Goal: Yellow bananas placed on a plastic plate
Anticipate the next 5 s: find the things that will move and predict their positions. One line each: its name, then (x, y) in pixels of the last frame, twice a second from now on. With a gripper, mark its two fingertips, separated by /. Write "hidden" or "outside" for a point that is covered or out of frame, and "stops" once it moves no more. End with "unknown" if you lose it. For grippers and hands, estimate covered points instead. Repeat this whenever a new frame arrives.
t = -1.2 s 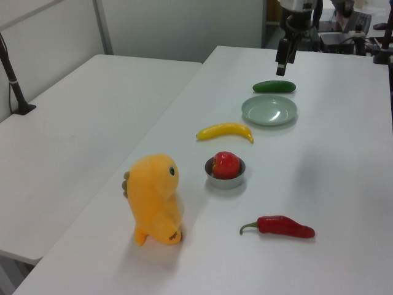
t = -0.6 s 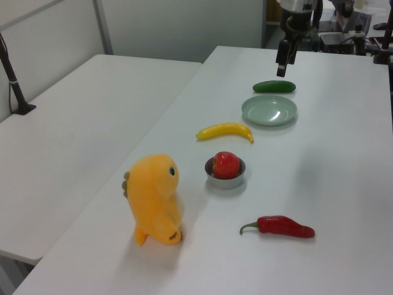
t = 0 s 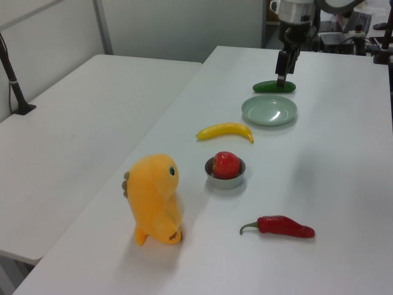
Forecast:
yellow banana: (225, 130) (225, 130) (225, 130) (225, 130) (224, 131) (224, 118) (223, 98) (241, 90) (258, 98) (261, 106) (261, 107)
gripper: (289, 74)/(281, 86) (263, 88)/(253, 100) (246, 102)/(238, 116) (239, 113)/(232, 129) (236, 130)/(233, 139) (235, 129)/(232, 135) (234, 100)/(231, 105) (252, 91)/(249, 96) (271, 95)/(267, 101) (278, 90)/(269, 105) (285, 73)/(276, 88)

